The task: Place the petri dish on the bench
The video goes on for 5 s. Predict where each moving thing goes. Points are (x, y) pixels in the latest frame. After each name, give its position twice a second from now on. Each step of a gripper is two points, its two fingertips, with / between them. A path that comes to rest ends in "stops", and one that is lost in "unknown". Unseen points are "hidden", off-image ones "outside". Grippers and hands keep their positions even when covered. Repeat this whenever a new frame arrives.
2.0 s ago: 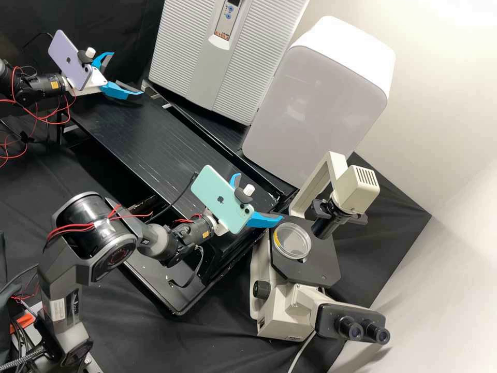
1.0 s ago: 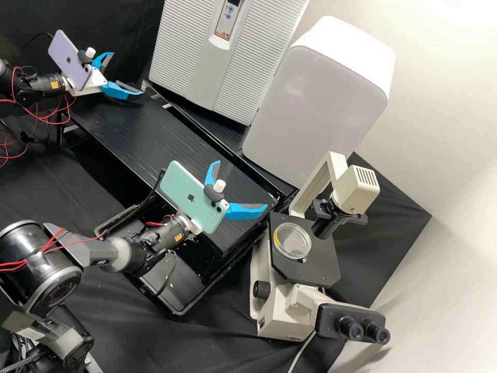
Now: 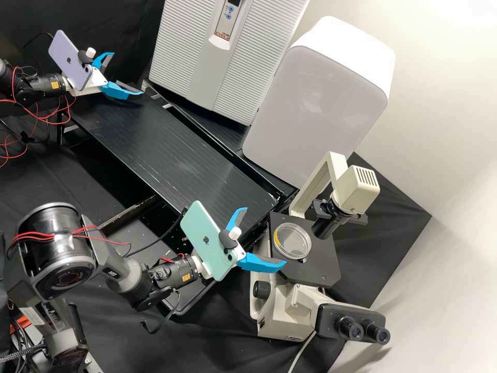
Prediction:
right gripper: (247, 208)/(286, 262) (252, 213)/(292, 263) (261, 211)/(301, 264) (270, 210)/(310, 265) (276, 209)/(316, 266) (272, 211)/(312, 266) (269, 213)/(307, 265) (267, 214)/(305, 264) (268, 211)/(306, 263) (270, 209)/(306, 261) (267, 202)/(305, 255)

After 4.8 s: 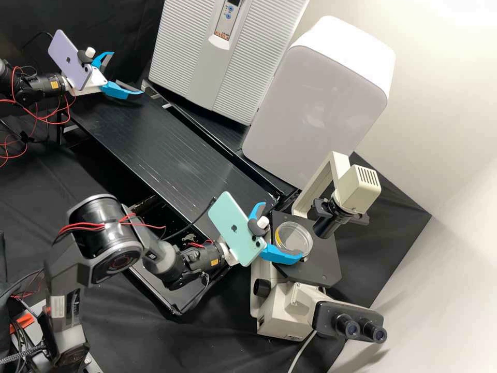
clear petri dish: (294, 240) (294, 240) (294, 240) (294, 240) (294, 240) (293, 240) (293, 239) (293, 238) (292, 237) (290, 232) (287, 227)
right gripper: (265, 203)/(303, 254) (270, 201)/(308, 256) (282, 214)/(313, 274) (275, 208)/(310, 263) (276, 208)/(310, 262) (279, 212)/(309, 260) (285, 216)/(308, 254) (286, 217)/(307, 253) (285, 216)/(306, 252) (282, 211)/(304, 247) (279, 206)/(302, 242)

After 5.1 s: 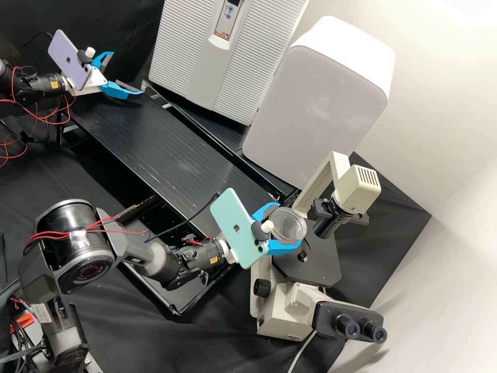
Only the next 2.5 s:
clear petri dish: (287, 225) (256, 204) (231, 194) (221, 198) stops
right gripper: (279, 204)/(301, 241) (245, 184)/(271, 216) (219, 175)/(247, 203) (211, 179)/(239, 207) (208, 176)/(240, 210) (201, 167)/(241, 210)

